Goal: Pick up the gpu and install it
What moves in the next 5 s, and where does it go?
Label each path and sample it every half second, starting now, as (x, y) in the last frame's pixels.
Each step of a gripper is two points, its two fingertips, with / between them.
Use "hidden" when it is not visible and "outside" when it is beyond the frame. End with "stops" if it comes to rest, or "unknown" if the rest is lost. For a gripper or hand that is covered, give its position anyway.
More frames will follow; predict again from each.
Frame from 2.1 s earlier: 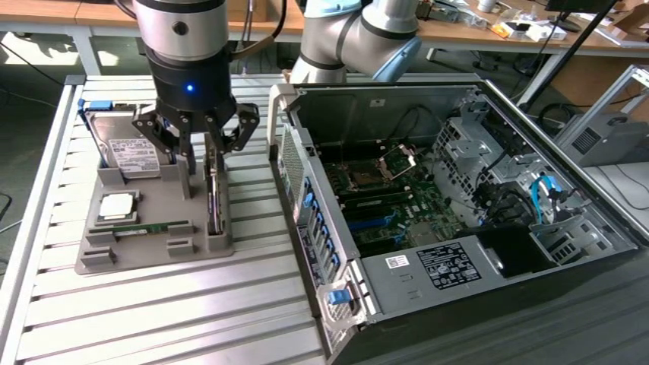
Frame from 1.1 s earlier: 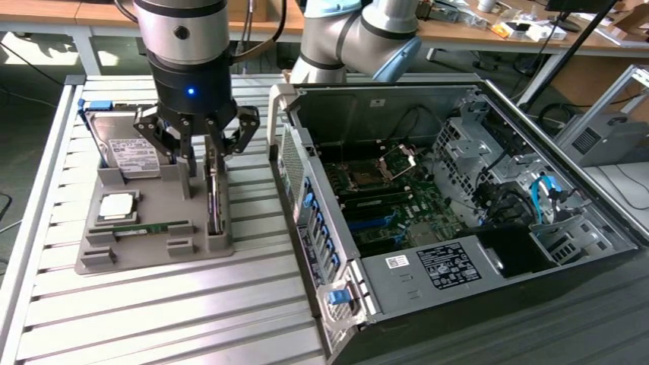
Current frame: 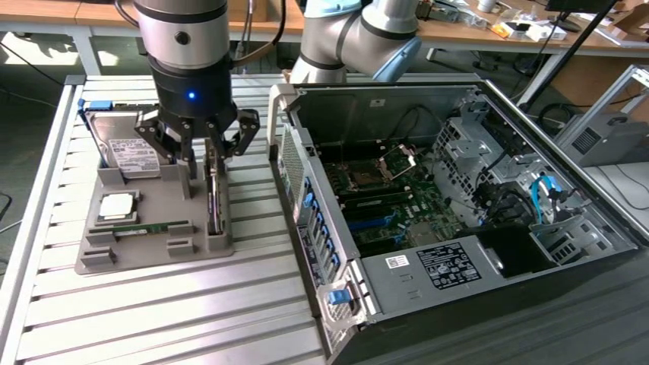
gripper: (220, 173)/(195, 175) (220, 175)/(195, 176) (220, 176)/(195, 177) (220, 177)/(196, 179) (221, 180)/(196, 181) (221, 181)/(196, 183) (221, 183)/(196, 185) stops

